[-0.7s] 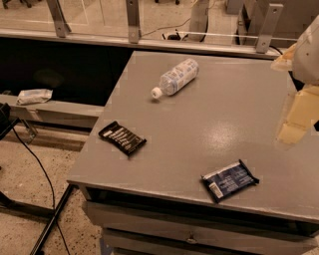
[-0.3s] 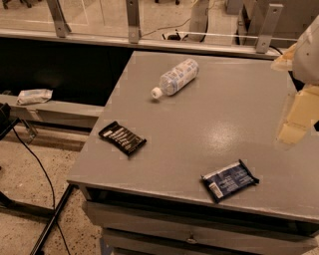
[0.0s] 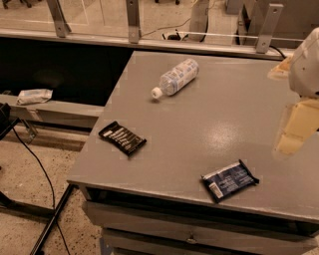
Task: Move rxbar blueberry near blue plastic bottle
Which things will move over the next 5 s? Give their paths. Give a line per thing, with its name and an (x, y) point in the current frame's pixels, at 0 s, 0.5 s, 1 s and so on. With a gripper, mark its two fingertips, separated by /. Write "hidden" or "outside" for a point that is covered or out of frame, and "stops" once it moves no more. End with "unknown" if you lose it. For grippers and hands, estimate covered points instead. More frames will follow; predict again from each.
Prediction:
dark blue rxbar blueberry: (230, 181) (230, 181) (230, 181) (230, 181) (230, 181) (229, 181) (229, 181) (229, 182) (229, 182) (231, 165) (248, 140)
robot gripper: (268, 76)/(278, 156) (243, 113)/(271, 197) (226, 135)/(262, 215) (226, 142)/(257, 209) (232, 156)/(242, 191) (223, 144)/(252, 208) (220, 146)/(250, 209) (221, 155)/(241, 202) (222, 165)/(232, 195) (222, 149)/(233, 178) (240, 125)/(250, 153)

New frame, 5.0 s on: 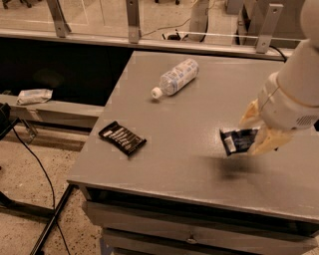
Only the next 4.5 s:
dark blue rxbar blueberry: (248, 140) (266, 108) (267, 97) (236, 84) (210, 76) (193, 73) (191, 78) (195, 86) (194, 91) (194, 91)
clear plastic bottle with blue and white label: (177, 78) (177, 78) (177, 78) (177, 78) (177, 78) (177, 78) (177, 78) (172, 75) stops
robot gripper: (240, 125)/(250, 153) (259, 92)/(265, 121) (260, 83)/(267, 110) (232, 72)/(237, 95) (206, 65)/(211, 85) (189, 63)/(194, 82) (188, 68)/(192, 87) (195, 68)/(198, 94) (203, 52)/(209, 98) (223, 43)/(222, 93)

